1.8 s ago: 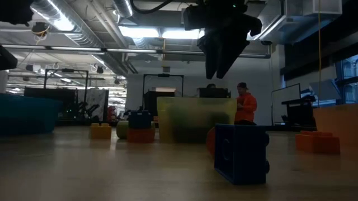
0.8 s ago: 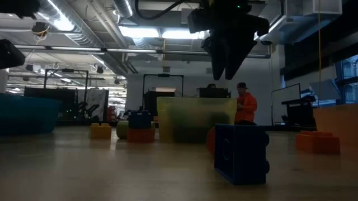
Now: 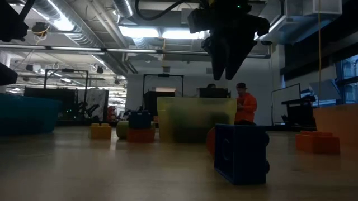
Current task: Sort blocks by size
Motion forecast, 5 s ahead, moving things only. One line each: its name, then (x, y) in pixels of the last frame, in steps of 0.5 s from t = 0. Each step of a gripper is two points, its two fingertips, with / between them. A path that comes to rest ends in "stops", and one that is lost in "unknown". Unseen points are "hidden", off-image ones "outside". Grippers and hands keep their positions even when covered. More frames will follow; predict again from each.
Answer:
red toy brick: hidden hidden (2, 58) (71, 44) (141, 31) (158, 23) (162, 17) (163, 17) (162, 18) (162, 20) (162, 22)
robot's left gripper: outside outside outside (144, 59)/(144, 52) (161, 34)/(159, 21) (168, 21)/(166, 6) (169, 22)/(167, 8) (167, 24)/(165, 10) (166, 23)/(164, 9) (168, 25)/(166, 12) (168, 26)/(166, 13)
robot's right gripper: (228, 77)/(217, 77) (235, 50)/(225, 54) (226, 60)/(221, 62) (211, 62)/(204, 60) (196, 29)/(184, 27) (184, 13)/(169, 3) (176, 8)/outside (166, 13)/(154, 1) (164, 23)/(156, 14) (166, 21)/(156, 13) (162, 20)/(157, 15)

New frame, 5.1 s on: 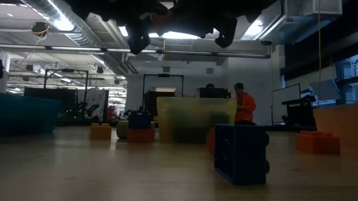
red toy brick: (162, 23) (189, 64) (262, 88) (333, 88) hidden hidden hidden hidden hidden hidden hidden
yellow toy brick: (101, 132) (101, 132) (101, 132) (101, 132) (101, 132) (101, 132) (101, 132) (101, 132) (106, 127) (133, 98) (157, 56)
blue toy brick: (140, 120) (140, 120) (140, 120) (140, 120) (140, 120) (140, 120) (140, 120) (140, 120) (141, 120) (148, 121) (150, 131)
green cylinder block: (135, 130) (135, 130) (135, 130) (135, 130) (135, 130) (135, 130) (135, 130) (135, 130) (136, 130) (143, 130) (143, 130)
robot's left gripper: (168, 29)/(167, 16) (169, 47)/(171, 30) (160, 59)/(158, 46) (160, 59)/(157, 47) (157, 62)/(155, 51) (111, 84)/(100, 77) (103, 112)/(96, 109) (104, 120)/(101, 119) (99, 136)/(97, 138) (138, 96)/(138, 88) (179, 29)/(178, 14)
robot's right gripper: (162, 21)/(157, 17) (182, 69)/(178, 66) (263, 84)/(259, 82) outside/(348, 88) outside outside (320, 69)/(310, 66) (293, 46)/(286, 47) (270, 33)/(262, 33) (245, 25)/(237, 24) (214, 15)/(203, 10)

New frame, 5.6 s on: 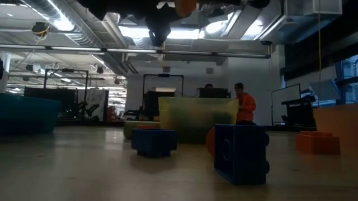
yellow toy brick: (185, 6) (188, 2) (188, 4) (216, 22) (262, 48) (309, 74) (343, 94) hidden hidden hidden hidden
robot's left gripper: (188, 13)/outside (192, 6)/outside (190, 10)/outside (193, 13)/outside (178, 47)/(176, 35) (174, 59)/(172, 51) (172, 69)/(174, 63) (172, 69)/(174, 64) (171, 63)/(173, 58) (164, 43)/(164, 36) (164, 44)/(164, 36)
robot's right gripper: outside outside outside (190, 11)/(183, 8) (222, 64)/(216, 61) (314, 82)/(308, 80) outside/(352, 98) outside/(349, 97) (301, 90)/(290, 84) (191, 77)/(194, 77) (174, 107)/(178, 107)

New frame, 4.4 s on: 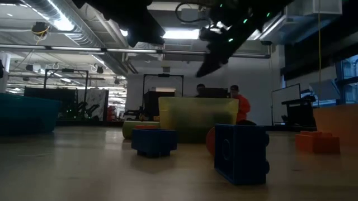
robot's left gripper: (164, 43)/(164, 36) (164, 44)/(164, 37) (163, 44)/(164, 37) (163, 45)/(164, 37) (163, 45)/(164, 37) (159, 39)/(159, 31) (151, 40)/(150, 32) (148, 44)/(146, 37) stops
robot's right gripper: (199, 75)/(201, 75) (177, 102)/(180, 102) (175, 117)/(179, 115) (175, 124)/(179, 122) (176, 124)/(178, 123) (189, 111)/(190, 111) (186, 98)/(187, 99) (188, 113)/(186, 112) (190, 125)/(186, 122) (193, 130)/(189, 127) (204, 120)/(201, 118)

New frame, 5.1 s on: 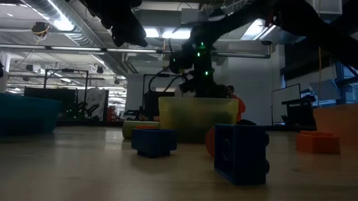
green cylinder block: (142, 130) (142, 130) (142, 130) (142, 130) (142, 130) (141, 127) (139, 118) (138, 111) hidden hidden hidden
small dark red block: hidden hidden (286, 82) (354, 92) hidden hidden hidden hidden hidden hidden hidden
robot's left gripper: (146, 45)/(145, 38) (145, 46)/(145, 38) (143, 45)/(141, 37) (156, 53)/(154, 45) (146, 97)/(143, 94) (134, 128)/(129, 129) (134, 131)/(130, 132) (128, 101)/(126, 100) (34, 61)/(32, 59) outside outside
robot's right gripper: (210, 115)/(207, 114) (227, 99)/(223, 99) (290, 83)/(285, 83) outside outside outside/(353, 86) (301, 72)/(282, 77) (275, 39)/(249, 48) (266, 78)/(236, 80) (266, 121)/(233, 116) (253, 121)/(219, 115)

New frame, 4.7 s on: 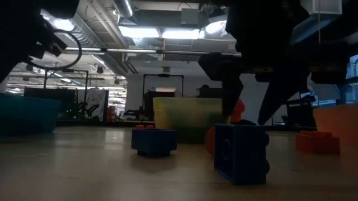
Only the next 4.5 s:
orange cylinder block: (229, 142) (228, 142) (226, 142) (224, 142) (204, 107) (175, 68) (165, 56) (161, 51) (157, 46) (157, 45)
robot's left gripper: outside outside/(0, 95) (1, 94)/(8, 97) outside (17, 70)/(19, 65) (115, 50)/(121, 35) (150, 48)/(157, 36) (155, 51)/(162, 39) (155, 50)/(161, 39) (156, 49)/(160, 41)
robot's right gripper: (256, 119)/(223, 114) (259, 119)/(221, 112) (244, 128)/(210, 118) (239, 150)/(217, 142) (228, 119)/(207, 113) (182, 70)/(175, 63) (171, 55)/(166, 47) (171, 53)/(166, 44) (168, 50)/(164, 41) (169, 49)/(165, 40)

